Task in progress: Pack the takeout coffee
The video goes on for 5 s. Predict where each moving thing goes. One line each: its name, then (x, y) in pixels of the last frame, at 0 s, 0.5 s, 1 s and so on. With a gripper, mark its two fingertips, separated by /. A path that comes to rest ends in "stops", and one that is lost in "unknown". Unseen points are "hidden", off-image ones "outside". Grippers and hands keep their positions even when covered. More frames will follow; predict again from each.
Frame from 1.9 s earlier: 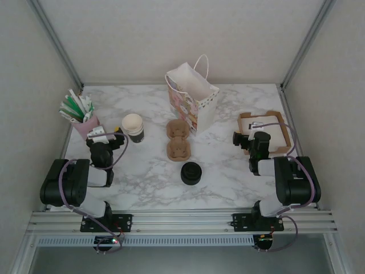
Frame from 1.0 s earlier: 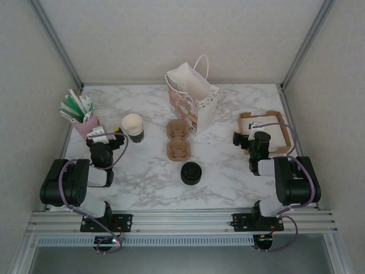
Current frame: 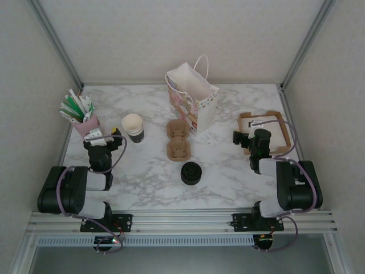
white paper cup: (133, 127) (133, 127) (133, 127) (133, 127) (133, 127) (133, 127) (136, 127) (142, 127) (142, 140) (142, 143) (142, 146)
stack of paper cups: (134, 129) (134, 129) (134, 129) (134, 129) (134, 129) (134, 129) (137, 129) (143, 130) (143, 143) (143, 146) (143, 148)
robot's left gripper: (93, 134)/(113, 128) (77, 134)/(95, 123) (89, 130)/(100, 117) (107, 129)/(120, 116) (114, 125)/(123, 119) (120, 126)/(126, 123) (126, 125)/(126, 125) (131, 125)/(131, 125) (131, 137)/(131, 136) (130, 143)/(131, 143) (130, 143)/(131, 143)
robot's right gripper: (238, 131)/(257, 132) (245, 120)/(266, 123) (239, 132)/(256, 139) (223, 139)/(236, 145) (201, 152)/(214, 151) (201, 154)/(214, 153) (202, 154)/(214, 153) (197, 152)/(209, 151) (180, 146)/(189, 149) (164, 142)/(172, 146) (158, 139)/(164, 143)

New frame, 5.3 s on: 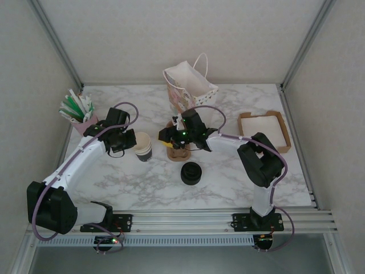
white paper cup: (142, 146) (142, 145) (142, 144) (140, 144) (139, 144) (139, 143) (139, 138) (137, 129) (145, 132) (159, 153) (163, 171)
robot's left gripper: (131, 143)/(131, 143) (130, 143)/(130, 142) (130, 142)/(130, 142) (130, 141)/(130, 141) (129, 142)/(129, 142) (129, 141)/(129, 141) (126, 137)/(127, 137) (123, 128)/(123, 128) (131, 130)/(131, 130) (149, 153)/(149, 153) (150, 171)/(151, 171)
robot's right gripper: (157, 139)/(162, 143) (150, 145)/(155, 148) (149, 144)/(153, 147) (149, 144)/(153, 147) (148, 145)/(153, 148) (150, 146)/(156, 148) (149, 146)/(155, 148) (149, 143)/(160, 145) (172, 143)/(192, 143) (200, 155)/(221, 154) (201, 163)/(222, 161)

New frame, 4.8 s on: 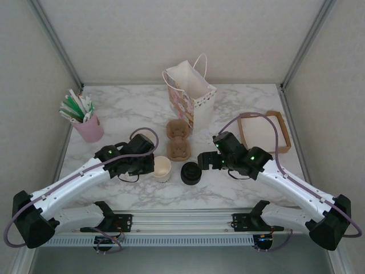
robot's left gripper: (150, 166)/(150, 166) (154, 170)/(154, 170) (155, 168)/(160, 167) (145, 157)/(164, 153) (140, 160)/(158, 155) (135, 160)/(153, 154) stops
robot's right gripper: (202, 160)/(222, 158) (202, 166)/(222, 163) (201, 165)/(221, 162) (200, 165)/(220, 162) (190, 166)/(208, 161) (186, 171)/(202, 164) (184, 173)/(200, 163) (184, 174)/(199, 165) (185, 174)/(198, 166) (186, 174)/(198, 166) (188, 172)/(202, 165)

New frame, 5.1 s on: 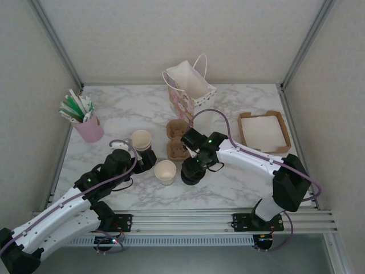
black cup lid: (195, 171) (186, 168) (178, 166) (171, 169) (168, 170) stops
robot's left gripper: (136, 159)/(152, 153) (130, 154)/(143, 147) (123, 149)/(140, 142) (112, 151)/(128, 145) stops
robot's right gripper: (189, 172)/(202, 165) (183, 163)/(196, 156) (169, 167)/(182, 159) (163, 170)/(176, 161) (160, 170)/(173, 161) (160, 171)/(173, 162) (160, 173)/(172, 163) stops

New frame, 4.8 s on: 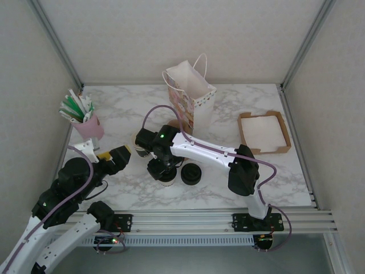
black cup lid: (166, 172) (166, 172) (165, 171) (165, 171) (165, 171) (165, 170) (164, 168) (163, 168) (163, 168) (161, 167) (160, 167)
robot's left gripper: (111, 151)/(127, 146) (114, 151)/(131, 144) (140, 153)/(147, 151) (152, 164)/(152, 164) (153, 169)/(153, 168) (153, 169)/(153, 169) (153, 170)/(153, 170) (150, 168)/(151, 167) (147, 162)/(149, 161) (150, 163)/(151, 162) (148, 165)/(150, 165)
robot's right gripper: (159, 175)/(172, 164) (157, 173)/(173, 161) (178, 168)/(190, 162) (184, 169)/(184, 169) (177, 168)/(177, 168) (176, 168)/(176, 168) (172, 161)/(172, 161) (175, 158)/(177, 158) (176, 171)/(176, 171) (172, 170)/(172, 170) (170, 167)/(170, 167)

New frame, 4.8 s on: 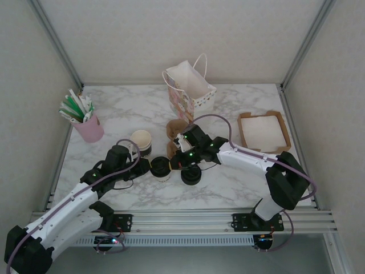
robot's left gripper: (149, 165)/(150, 164) (148, 166)/(149, 165) (143, 163)/(148, 160) (137, 150)/(148, 144) (136, 133)/(151, 125) (146, 118)/(163, 110) (149, 106)/(166, 99) (138, 105)/(155, 97) (131, 108)/(148, 100) stops
robot's right gripper: (170, 168)/(170, 168) (170, 167)/(170, 167) (171, 164)/(173, 164) (180, 162)/(188, 161) (197, 163)/(214, 159) (201, 140)/(223, 136) (190, 115)/(212, 111) (180, 96)/(197, 94) (181, 100)/(193, 96) (183, 99)/(190, 96) (189, 96)/(189, 96)

